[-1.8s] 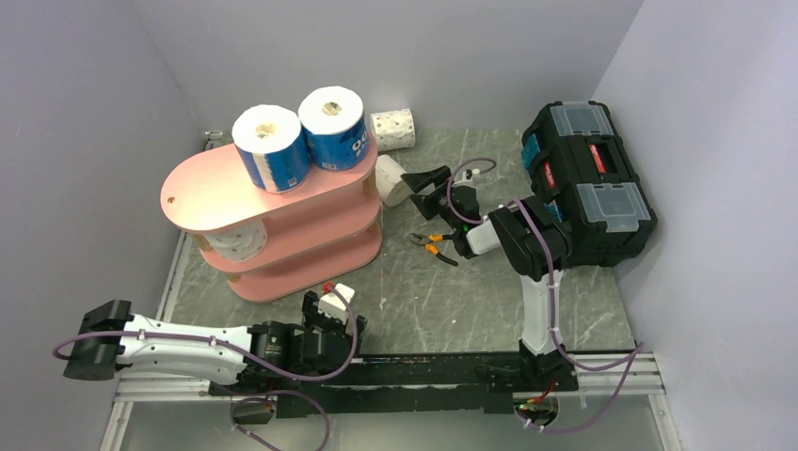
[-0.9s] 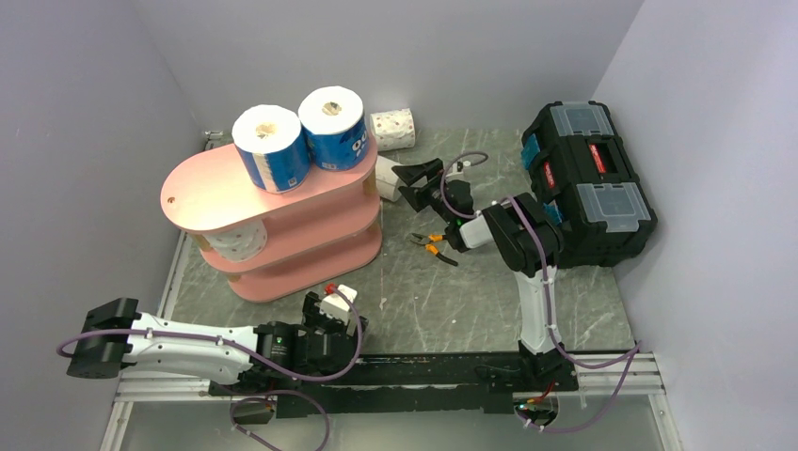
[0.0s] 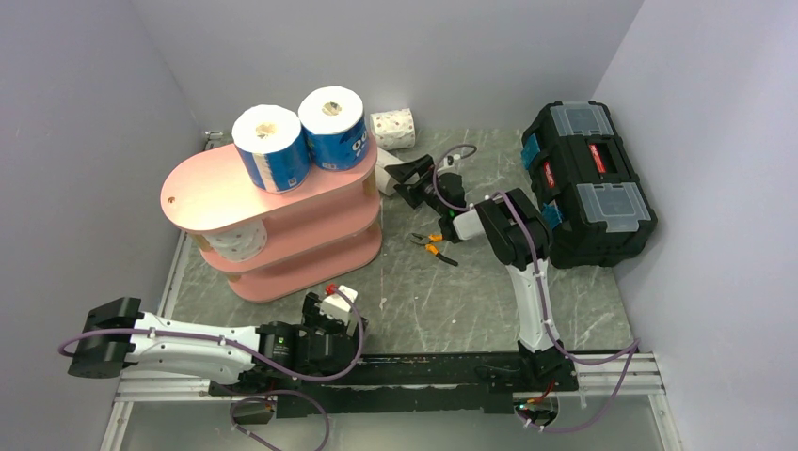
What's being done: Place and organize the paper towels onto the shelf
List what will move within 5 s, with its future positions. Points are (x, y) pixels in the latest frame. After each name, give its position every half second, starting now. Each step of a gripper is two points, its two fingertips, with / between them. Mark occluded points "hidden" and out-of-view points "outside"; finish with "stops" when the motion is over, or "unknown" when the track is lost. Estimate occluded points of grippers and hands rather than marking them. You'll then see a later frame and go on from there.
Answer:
plain white paper roll: (380, 172) (380, 168) (380, 168) (380, 168) (380, 170) (394, 169) (410, 236) hidden hidden hidden (416, 300)
robot's left gripper: (328, 311)/(361, 327) (327, 311)/(360, 327) (327, 310)/(360, 326) (327, 310)/(360, 325) (327, 310)/(360, 326) (325, 309)/(359, 323) (325, 311)/(359, 326) (327, 317)/(361, 335) (323, 321)/(358, 337) (315, 321)/(351, 334) (314, 321)/(350, 335)
robot's right gripper: (386, 168)/(395, 185) (386, 164)/(395, 180) (390, 163)/(399, 180) (385, 152)/(393, 167) (384, 163)/(388, 170) (407, 168)/(412, 173) (411, 242)/(422, 240) (412, 312)/(422, 304) (403, 316)/(418, 301) (398, 305)/(429, 284) (426, 295)/(458, 290)

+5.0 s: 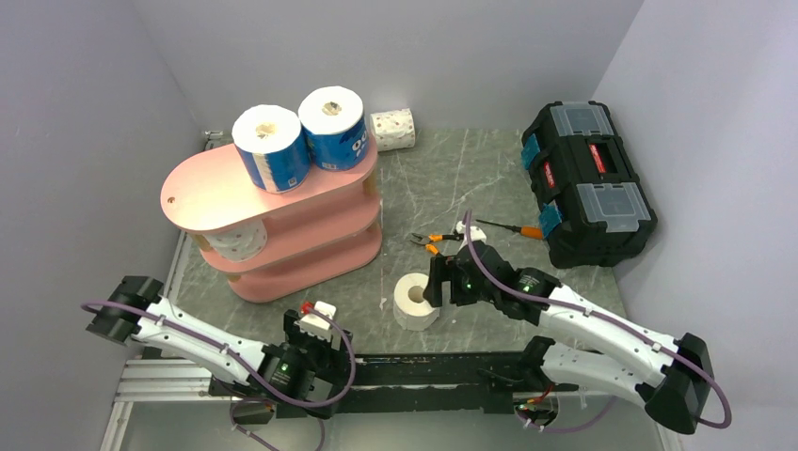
plain white paper roll: (416, 300) (416, 300) (407, 286) (391, 262) (372, 241) (368, 238) (365, 236) (364, 235) (362, 235) (352, 238) (345, 240)
robot's left gripper: (314, 321)/(350, 335) (315, 322)/(351, 336) (313, 324)/(349, 336) (307, 324)/(344, 334) (301, 321)/(339, 332) stops
robot's right gripper: (425, 293)/(457, 288) (417, 292)/(444, 289) (422, 292)/(436, 290) (398, 256)/(411, 254) (378, 232)/(391, 231) (374, 227)/(387, 228) (371, 224)/(384, 225) (367, 222)/(383, 224) (362, 224)/(379, 228) (353, 231)/(365, 234) (345, 227)/(366, 233)

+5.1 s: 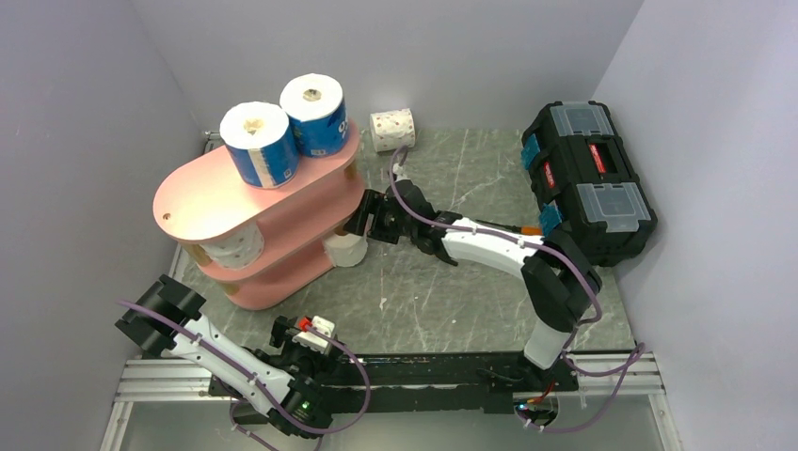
plain white paper roll: (345, 240) (345, 240) (345, 240) (342, 238) (336, 232) stops
robot's left gripper: (298, 317)/(335, 333) (298, 317)/(335, 333) (299, 318)/(336, 334) (299, 318)/(336, 334) (300, 318)/(337, 334) (300, 318)/(337, 334) (300, 318)/(337, 334) (314, 319)/(352, 335) (304, 297)/(344, 311) (302, 298)/(342, 312) (298, 299)/(336, 313)
robot's right gripper: (345, 227)/(367, 232) (364, 228)/(386, 231) (368, 257)/(388, 249) (346, 246)/(365, 237) (338, 241)/(357, 233) (334, 239)/(353, 230) (372, 206)/(397, 199) (400, 212)/(427, 212) (395, 206)/(421, 201) (392, 145)/(419, 146) (416, 135)/(435, 145)

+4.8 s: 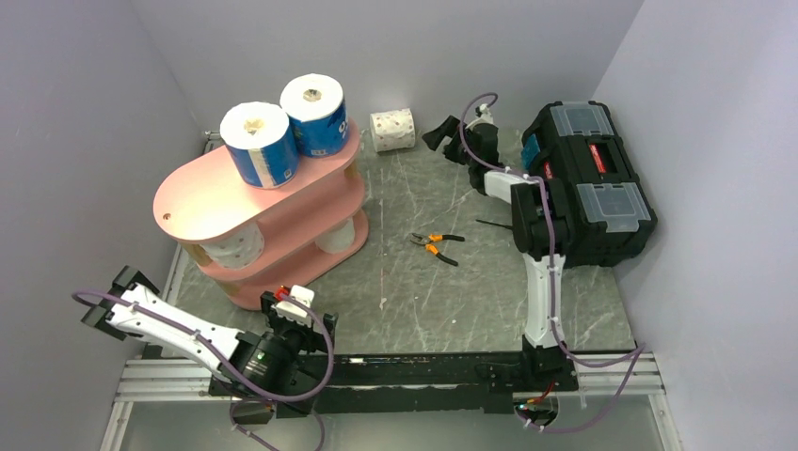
dotted white paper roll: (393, 130) (393, 130) (393, 130) (390, 135) (386, 142) (385, 149) (405, 151) (410, 221) (418, 272) (422, 292) (421, 294)
robot's right gripper: (422, 137)/(442, 147) (412, 120)/(427, 130) (400, 120)/(414, 128) (392, 137)/(405, 144) (387, 136)/(398, 142) (392, 146)/(397, 148) (409, 137)/(417, 138) (416, 211)/(427, 208) (419, 288)/(429, 280) (412, 299)/(423, 287) (409, 288)/(439, 269)

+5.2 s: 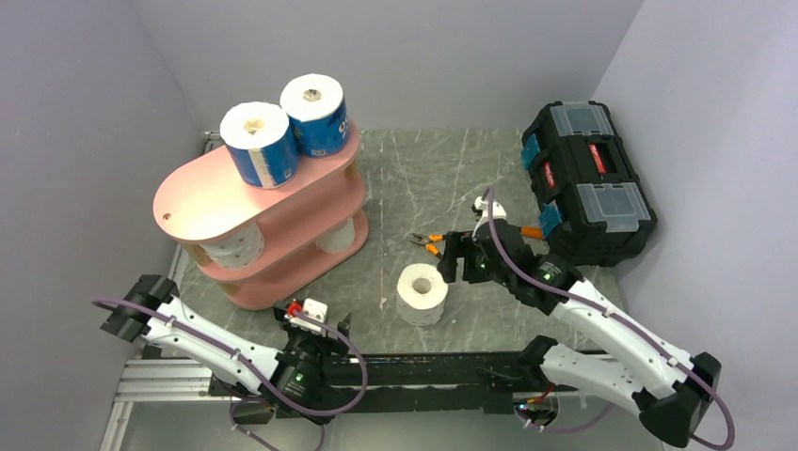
dotted white paper roll: (421, 294) (421, 294) (421, 294) (417, 274) (380, 199) (361, 187) (346, 187) (335, 190) (332, 194) (330, 195) (323, 198)
robot's left gripper: (309, 298)/(349, 311) (305, 300)/(344, 313) (304, 308)/(342, 323) stops
robot's right gripper: (438, 266)/(470, 263) (424, 284)/(451, 280) (427, 286)/(447, 283) (430, 265)/(441, 264) (389, 188)/(400, 187) (370, 175)/(381, 173) (355, 171)/(366, 170) (341, 173)/(351, 172) (332, 176)/(353, 174) (328, 179)/(355, 177) (321, 181)/(345, 178)

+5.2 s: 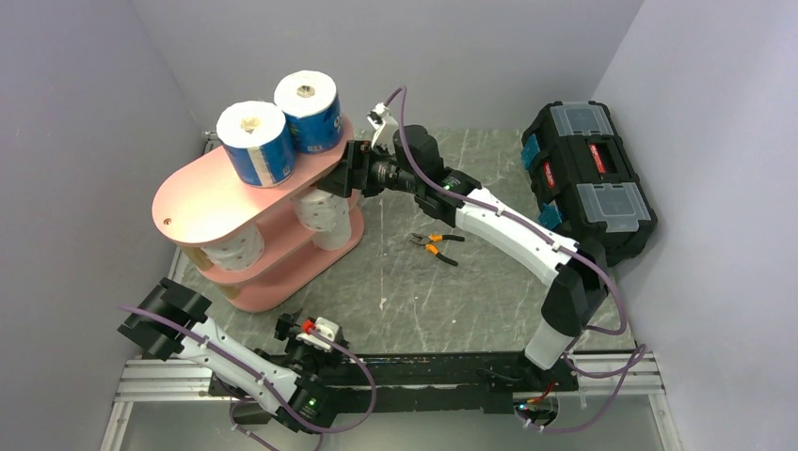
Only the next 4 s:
dotted white paper roll: (320, 199) (319, 201) (319, 201) (319, 201) (318, 201) (309, 206) (301, 210) (294, 215) (286, 220)
robot's right gripper: (318, 185)/(340, 183) (349, 190)/(371, 181) (360, 209)/(375, 182) (350, 210)/(359, 183) (336, 210)/(342, 184) (329, 215)/(330, 188) (318, 227)/(315, 199) (311, 229)/(308, 201) (307, 229)/(303, 201)

